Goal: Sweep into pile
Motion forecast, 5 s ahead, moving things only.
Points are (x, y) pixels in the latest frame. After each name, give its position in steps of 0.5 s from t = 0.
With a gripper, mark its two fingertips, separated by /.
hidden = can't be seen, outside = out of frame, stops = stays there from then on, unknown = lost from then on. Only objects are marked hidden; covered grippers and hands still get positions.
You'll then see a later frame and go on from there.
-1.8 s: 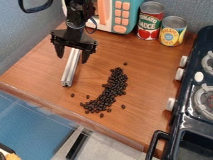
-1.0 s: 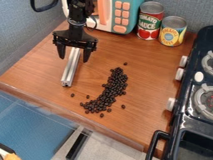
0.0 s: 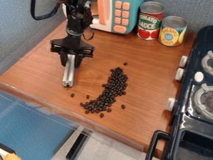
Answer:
silver aluminium bar: (70, 67) (63, 66) (57, 72) (55, 77) (54, 83) (64, 87) (71, 89) (85, 89) (96, 87) (106, 85) (117, 83)
dark coffee beans: (110, 92) (110, 92) (110, 92) (110, 92) (110, 92) (110, 92) (110, 92) (110, 92) (114, 92) (119, 91) (124, 91)
black robot gripper: (64, 66)/(77, 67) (58, 65)/(71, 67) (52, 69)/(65, 71) (50, 74)/(63, 76) (49, 79)/(62, 81) (57, 84)/(71, 85) (64, 86)/(78, 87) (77, 86)/(91, 86) (88, 85)/(101, 84) (98, 83)/(111, 81) (107, 82)/(120, 79)

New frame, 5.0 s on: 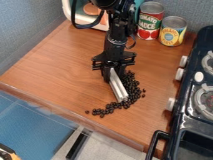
silver aluminium bar: (117, 83) (106, 78) (95, 74) (85, 75) (76, 79) (66, 84) (68, 87) (70, 88) (76, 90) (79, 91) (83, 92)
black robot gripper: (107, 82)/(120, 79) (97, 77)/(110, 75) (87, 73)/(101, 71) (78, 74)/(91, 73) (69, 77)/(83, 77) (61, 80)/(74, 82) (61, 84)/(75, 85) (63, 86)/(76, 86) (68, 87)/(81, 87) (71, 89)/(85, 88) (74, 90)/(88, 89)

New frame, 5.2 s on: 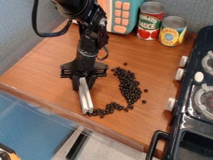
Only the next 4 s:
silver aluminium bar: (85, 93) (92, 92) (99, 90) (106, 87) (109, 85) (110, 84) (107, 81) (97, 77) (87, 72)
black robot gripper: (76, 91)/(90, 90) (83, 90)/(96, 89) (89, 88)/(103, 86) (96, 86)/(109, 83) (99, 85)/(112, 81) (100, 83)/(114, 80) (97, 81)/(112, 78) (88, 76)/(102, 74) (78, 72)/(91, 70)

